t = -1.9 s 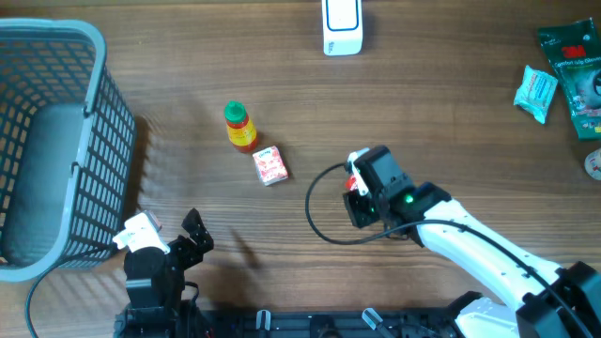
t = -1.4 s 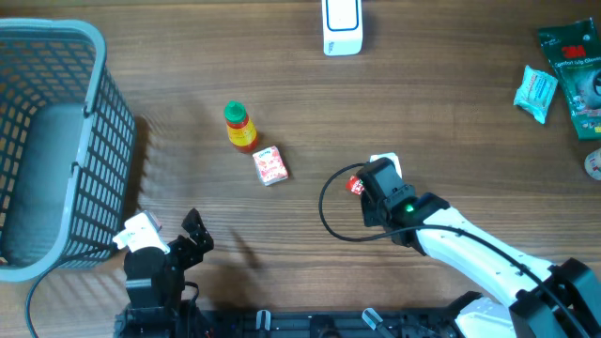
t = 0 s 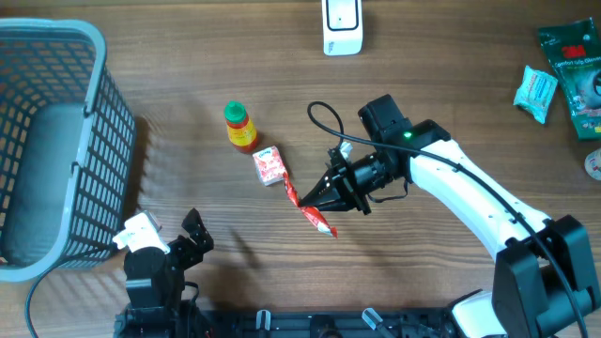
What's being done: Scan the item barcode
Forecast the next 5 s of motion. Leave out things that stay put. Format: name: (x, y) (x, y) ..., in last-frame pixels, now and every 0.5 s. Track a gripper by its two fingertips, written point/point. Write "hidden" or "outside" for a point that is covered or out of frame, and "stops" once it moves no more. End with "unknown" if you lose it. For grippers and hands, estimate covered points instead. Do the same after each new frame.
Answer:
red stick sachet: (308, 208) (307, 197) (306, 186) (314, 174) (339, 163) (353, 142) (351, 106) (354, 71) (387, 55) (545, 114) (559, 134)
robot's right gripper: (302, 206)/(303, 207) (297, 201)/(298, 202) (298, 198)/(299, 200) (297, 167)/(297, 168) (348, 164)/(349, 165) (354, 142)/(355, 142) (339, 86)/(340, 86) (348, 29)/(349, 29) (384, 59)/(385, 59) (566, 119)/(567, 120) (565, 39)/(595, 84)

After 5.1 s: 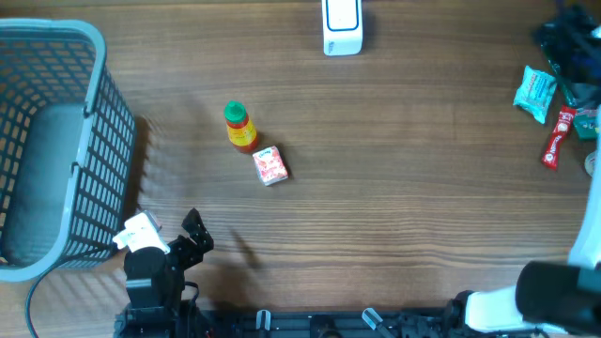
small pink and white packet: (270, 165) (270, 165) (275, 166) (296, 170) (309, 174) (321, 178) (331, 181) (331, 181) (331, 181) (305, 181) (315, 225)
robot's right gripper: (532, 29)/(565, 73) (308, 126)/(344, 153) (265, 165)/(282, 187) (303, 172)/(307, 173) (321, 137)/(322, 137) (307, 159)/(308, 159) (311, 174)/(341, 165) (336, 164)/(361, 168) (332, 179)/(347, 182) (308, 178)/(309, 178) (312, 216)/(313, 217)

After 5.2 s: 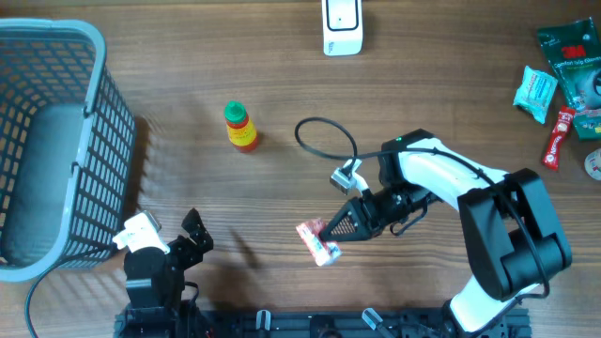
small pink and white packet: (318, 242) (323, 263) (320, 196) hidden hidden (413, 11) (489, 72) (556, 138) (573, 162) stops
robot's right gripper: (322, 239)/(322, 239) (326, 259)/(326, 259) (328, 253)/(328, 253) (359, 45)/(360, 44) outside outside (528, 58)/(529, 58) (544, 119)/(582, 139) (434, 41)/(458, 82) (251, 98)/(295, 106) (208, 112)/(253, 96)

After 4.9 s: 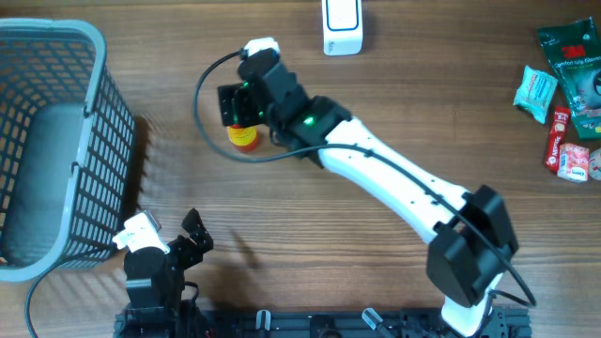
sauce bottle with green cap: (241, 128) hidden hidden hidden hidden (263, 187) (269, 177) stops
robot's right gripper: (219, 95)/(265, 84) (219, 110)/(247, 100) (228, 117)/(247, 109) (281, 149)/(300, 138) (255, 195)/(259, 175) (255, 187)/(258, 167) (260, 183)/(282, 142) (317, 167)/(354, 206) (311, 147)/(326, 197) (280, 127)/(303, 169) (251, 154)/(281, 193)

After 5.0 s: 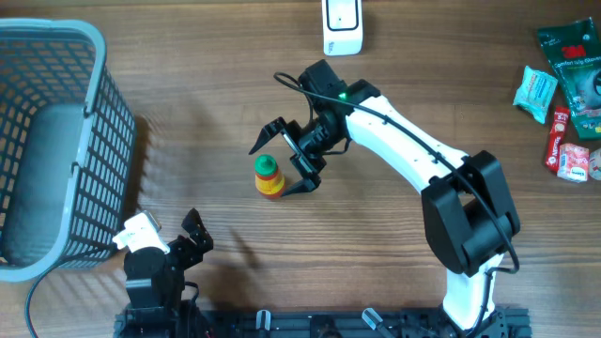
sauce bottle with green cap: (269, 177) (268, 177) (297, 177) (318, 181) hidden (338, 158) (338, 158) (338, 158) (337, 157) (335, 156) (331, 156)
robot's right gripper: (252, 154)/(281, 193) (249, 163)/(273, 188) (290, 192)/(310, 194) (335, 192)/(357, 180) (330, 196)/(359, 176) (307, 131)/(360, 120) (322, 104)/(344, 153) (331, 114)/(347, 154) (339, 137)/(348, 160) (323, 143)/(348, 146) (300, 124)/(345, 119)

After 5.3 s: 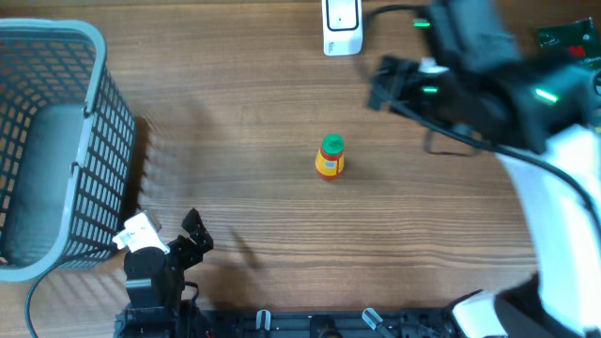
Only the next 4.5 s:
sauce bottle with green cap: (330, 157) (330, 157) (330, 157) (330, 157) (328, 156) (323, 155) (316, 162) (315, 165) (346, 162) (388, 195)
robot's right gripper: (377, 87)/(435, 108) (432, 124)/(464, 167) (404, 140)/(427, 182) (376, 144)/(395, 182) (348, 133)/(363, 174) (312, 138)/(327, 174) (303, 152)/(314, 173) (303, 155)/(314, 176) (328, 159)/(340, 181) (383, 181)/(397, 208)

